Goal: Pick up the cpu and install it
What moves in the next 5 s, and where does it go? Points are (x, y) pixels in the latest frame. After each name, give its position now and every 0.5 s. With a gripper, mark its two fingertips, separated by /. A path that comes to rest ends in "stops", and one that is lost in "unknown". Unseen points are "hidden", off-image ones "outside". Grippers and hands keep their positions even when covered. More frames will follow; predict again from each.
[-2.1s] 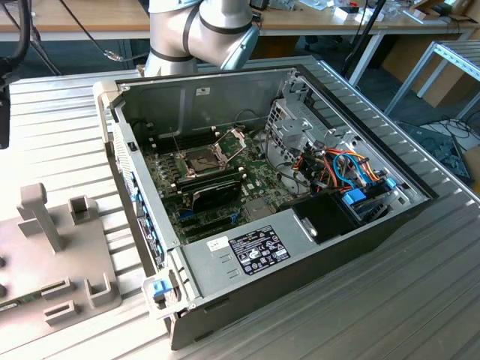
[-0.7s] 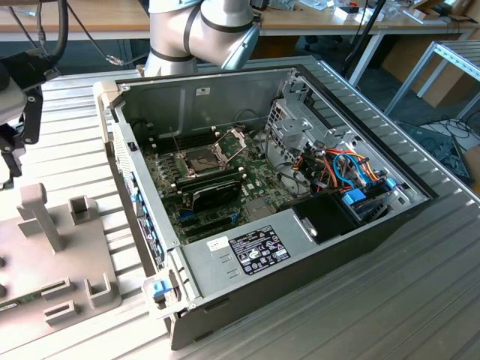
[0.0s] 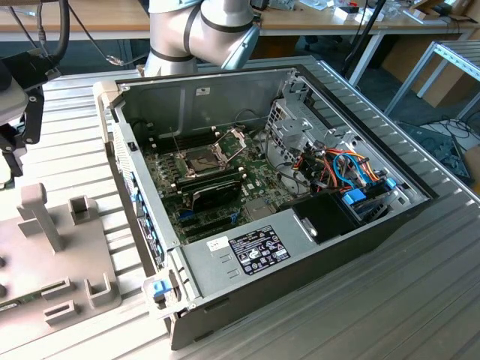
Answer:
square silver CPU chip: (0, 175) (0, 175) (0, 175) (1, 174) (4, 172) (16, 170) (30, 167) (44, 164) (58, 162) (62, 161) (63, 161)
gripper: (13, 170)/outside (13, 170)/outside (13, 170)/outside (17, 169)/outside (24, 168)/outside (34, 166)/outside (41, 165)/outside (56, 162)/(7, 170) (81, 157)/(36, 165) stops

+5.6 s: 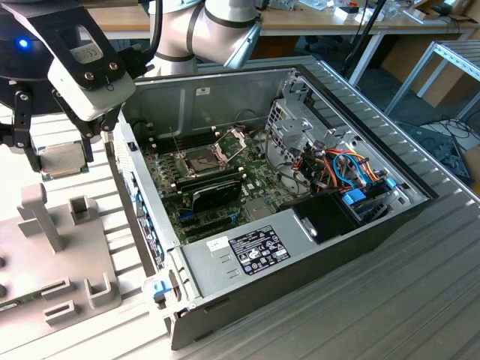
square silver CPU chip: (64, 160) (65, 160) (71, 159) (80, 157) (86, 156) (92, 155) (98, 153) (103, 152) (108, 152) (111, 151) (113, 151)
gripper: (84, 156)/(39, 164) (86, 156)/(41, 164) (92, 155)/(48, 162) (101, 153)/(57, 160) (107, 152)/(65, 159) (113, 151)/(71, 158) (118, 150)/(76, 157) (123, 149)/(82, 156) (128, 148)/(88, 155) stops

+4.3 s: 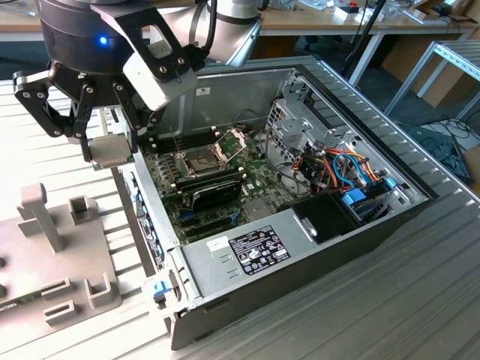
square silver CPU chip: (110, 151) (112, 151) (114, 151) (118, 150) (123, 149) (128, 148) (134, 146) (138, 145) (143, 145) (148, 143) (155, 142)
gripper: (129, 148)/(89, 154) (129, 148)/(89, 154) (132, 147)/(92, 154) (137, 146)/(98, 153) (142, 145)/(103, 152) (147, 144)/(109, 151) (152, 143)/(114, 150) (155, 143)/(118, 149) (159, 142)/(123, 148) (166, 141)/(130, 147) (171, 140)/(136, 146)

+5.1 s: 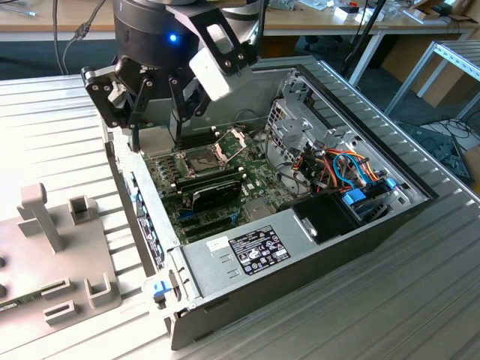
square silver CPU chip: (156, 142) (164, 140) (173, 139) (179, 137) (181, 136) (182, 135) (184, 134) (183, 131) (183, 127) (183, 124) (182, 121)
gripper: (172, 139)/(137, 145) (179, 138)/(145, 144) (186, 137)/(153, 142) (193, 135)/(160, 141) (195, 135)/(163, 140) (196, 135)/(163, 140) (196, 133)/(164, 139) (196, 130)/(164, 135) (195, 125)/(163, 130) (194, 122)/(163, 126) (194, 119)/(163, 123)

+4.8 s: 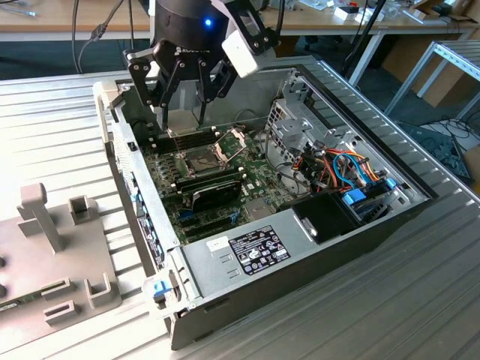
square silver CPU chip: (182, 122) (182, 119) (185, 116) (189, 114) (200, 112) (210, 111) (220, 111) (226, 110) stops
gripper: (194, 120)/(163, 124) (194, 117)/(163, 121) (194, 114)/(164, 118) (201, 112)/(172, 116) (211, 111)/(183, 114) (220, 110)/(193, 113) (231, 109)/(205, 113) (234, 109)/(208, 112) stops

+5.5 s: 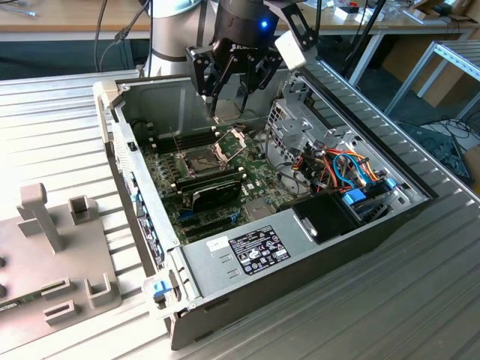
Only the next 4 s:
square silver CPU chip: (228, 111) (227, 112) (227, 115) (228, 119) (227, 122) (226, 124) (221, 123) (219, 122) (217, 121)
gripper: (236, 110)/(210, 113) (235, 112)/(210, 115) (235, 114)/(211, 117) (236, 118)/(212, 122) (235, 122)/(211, 126) (232, 122)/(209, 126) (229, 121)/(206, 125) (226, 121)/(203, 125) (223, 118)/(201, 122)

